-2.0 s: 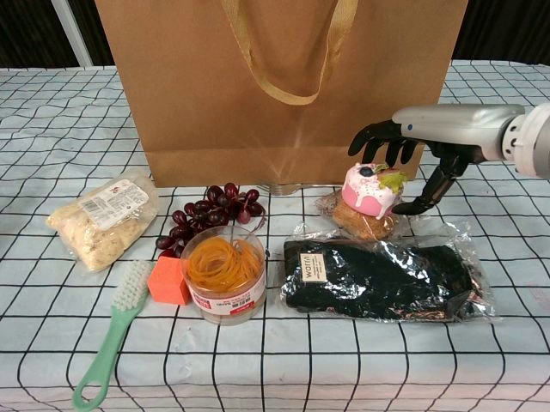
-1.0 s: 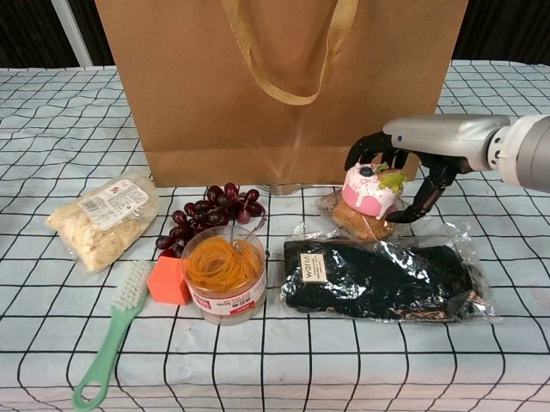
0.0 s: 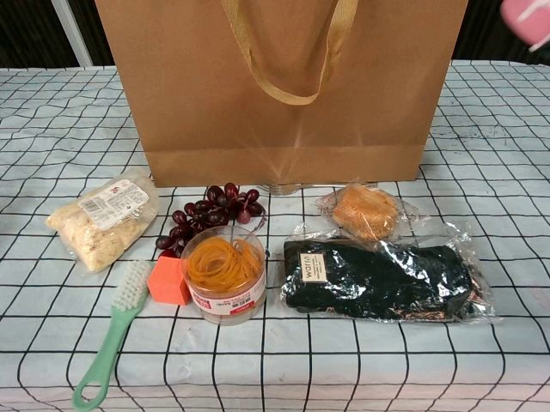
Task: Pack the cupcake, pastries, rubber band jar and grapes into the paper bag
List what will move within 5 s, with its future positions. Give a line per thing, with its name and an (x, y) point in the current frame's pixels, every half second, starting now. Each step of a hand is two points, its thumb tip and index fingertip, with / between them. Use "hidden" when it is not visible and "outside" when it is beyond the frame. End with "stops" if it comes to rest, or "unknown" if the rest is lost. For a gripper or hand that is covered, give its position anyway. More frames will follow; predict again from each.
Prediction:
right robot hand: outside outside outside outside outside outside outside (517, 191)/(457, 123) (425, 239)/(363, 172) (375, 230)/(323, 173) (376, 234)/(326, 183)

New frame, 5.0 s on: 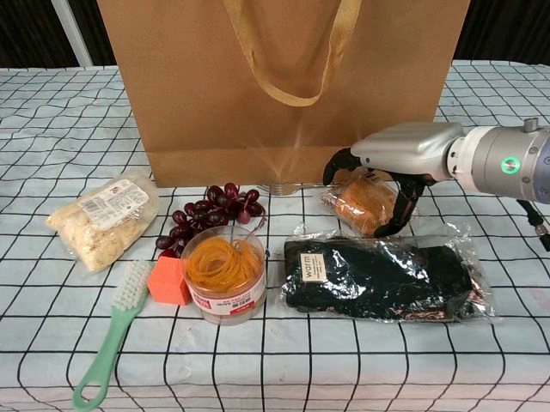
wrapped round golden pastry: (368, 207) (379, 202) (382, 196) (444, 111) (535, 23) hidden hidden hidden hidden hidden hidden
right robot hand: (376, 234)/(326, 183) (388, 231)/(339, 187) (384, 221)/(345, 180) (446, 127)/(416, 88) (539, 30)/(519, 0) outside outside outside outside outside outside

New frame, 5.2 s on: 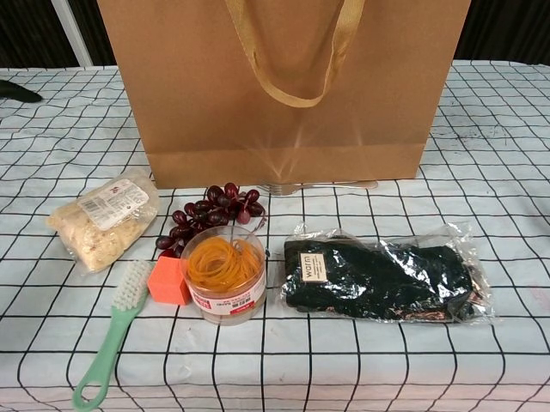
wrapped pale pastry with white label: (105, 220) (105, 220) (107, 220) (102, 221) (95, 206) (78, 134) hidden hidden hidden hidden hidden
left robot hand: (0, 206)/(41, 99) (63, 250)/(133, 155) (104, 258)/(169, 174) (105, 257)/(161, 189) (103, 230)/(147, 183) (81, 171)/(142, 101) outside outside outside outside outside

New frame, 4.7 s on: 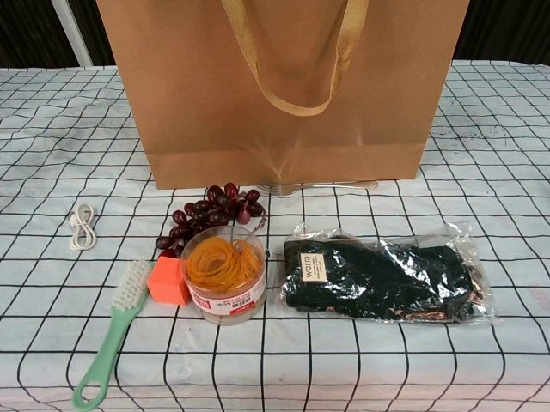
clear jar of rubber bands: (224, 275) (224, 275) (224, 275) (224, 275) (224, 275) (224, 275) (223, 277) (229, 254) (227, 152) hidden hidden
left robot hand: outside outside outside (46, 255)/(123, 142) (148, 285)/(224, 184) (188, 302)/(264, 207) (199, 311)/(273, 220) (208, 290)/(277, 203) (207, 202)/(278, 82) outside outside

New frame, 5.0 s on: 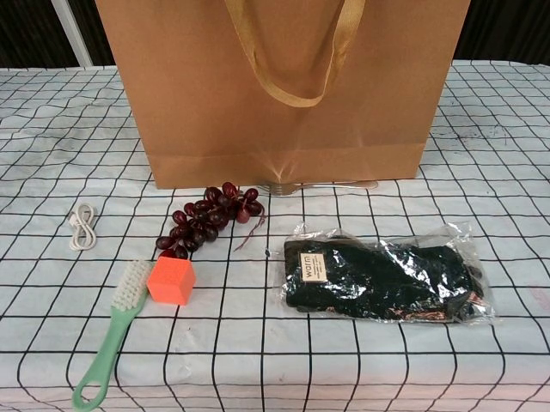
bunch of dark red grapes: (207, 218) (207, 218) (207, 218) (207, 218) (207, 218) (207, 218) (207, 218) (205, 216) (197, 209) (188, 200) (176, 151)
left robot hand: outside outside outside outside (15, 218)/(62, 106) (127, 244)/(166, 154) (185, 243)/(216, 167) (207, 242)/(236, 178) (206, 231)/(234, 187) (201, 217)/(227, 182) (187, 168)/(222, 119)

